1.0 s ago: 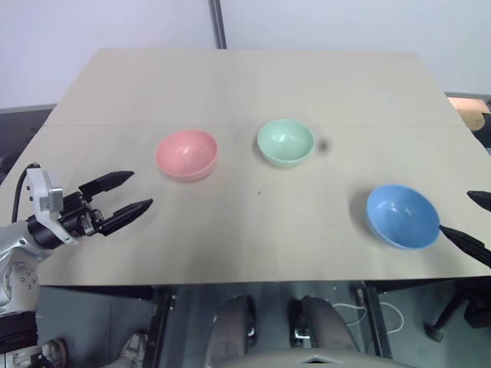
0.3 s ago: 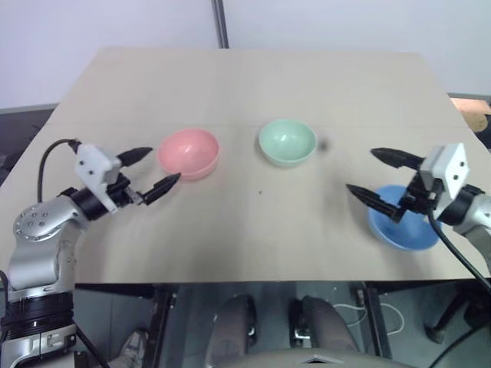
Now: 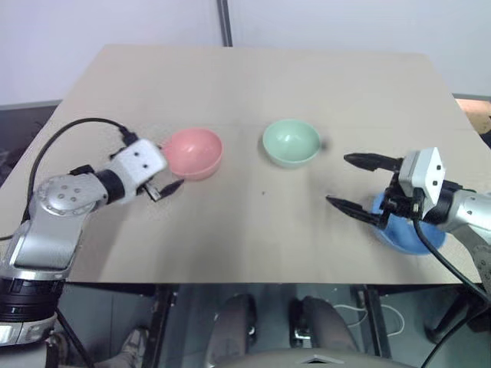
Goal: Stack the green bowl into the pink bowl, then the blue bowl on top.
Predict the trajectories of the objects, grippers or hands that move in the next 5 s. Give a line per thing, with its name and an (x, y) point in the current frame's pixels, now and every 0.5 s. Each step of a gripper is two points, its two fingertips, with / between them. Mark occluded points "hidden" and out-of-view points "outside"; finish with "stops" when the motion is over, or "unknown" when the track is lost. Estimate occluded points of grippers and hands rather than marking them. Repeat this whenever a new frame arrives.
pink bowl: (192, 154) (183, 149) (243, 169) (275, 177) (267, 177) (267, 177) (267, 177) (258, 178) (252, 175) (262, 168) (262, 168)
green bowl: (288, 143) (288, 143) (288, 143) (295, 136) (290, 136) (290, 136) (309, 127) (268, 134) (224, 202) (220, 221) (222, 220)
left gripper: (161, 147)/(185, 179) (184, 168)/(189, 178) (235, 195)/(245, 202) (278, 190)/(272, 214) (249, 159)/(257, 192) (192, 159)/(210, 182) (190, 159)/(206, 187) (181, 161)/(196, 186) (195, 160)/(208, 185) (201, 161)/(212, 187) (176, 158)/(187, 184)
right gripper: (343, 157)/(325, 197) (336, 160)/(320, 202) (341, 160)/(324, 200) (347, 158)/(327, 197) (347, 142)/(325, 176) (299, 136)/(298, 170) (308, 149)/(304, 156) (292, 137)/(287, 160) (296, 143)/(293, 184) (312, 145)/(302, 187) (280, 177)/(282, 222)

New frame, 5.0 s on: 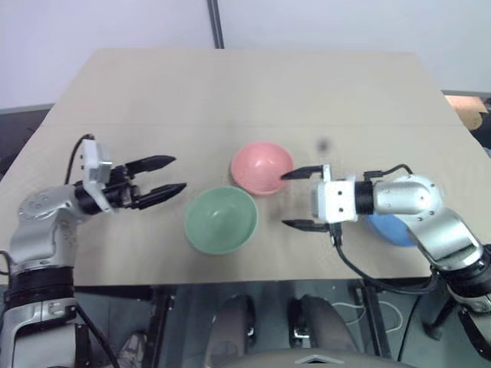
pink bowl: (262, 168) (262, 168) (280, 149) (278, 151) stops
green bowl: (222, 220) (222, 220) (239, 202) (262, 168) (286, 133) (284, 144) (278, 146) stops
blue bowl: (403, 217) (403, 217) (403, 217) (403, 217) (403, 217) (403, 217) (404, 217) (409, 216) (357, 129) (275, 138) (279, 141)
left gripper: (176, 158)/(187, 184) (163, 161)/(176, 186) (164, 159)/(177, 184) (167, 164)/(178, 191) (170, 169)/(178, 197) (181, 170)/(188, 200) (216, 164)/(218, 204) (229, 160)/(230, 200) (218, 157)/(226, 194) (209, 163)/(222, 198) (192, 158)/(212, 186)
right gripper: (280, 177)/(282, 222) (245, 206)/(265, 235) (259, 220)/(262, 222) (279, 189)/(279, 194) (300, 158)/(297, 166) (318, 129)/(315, 157) (382, 168)/(363, 187) (379, 196)/(360, 204) (341, 145)/(330, 152) (256, 145)/(252, 156) (292, 125)/(278, 156)

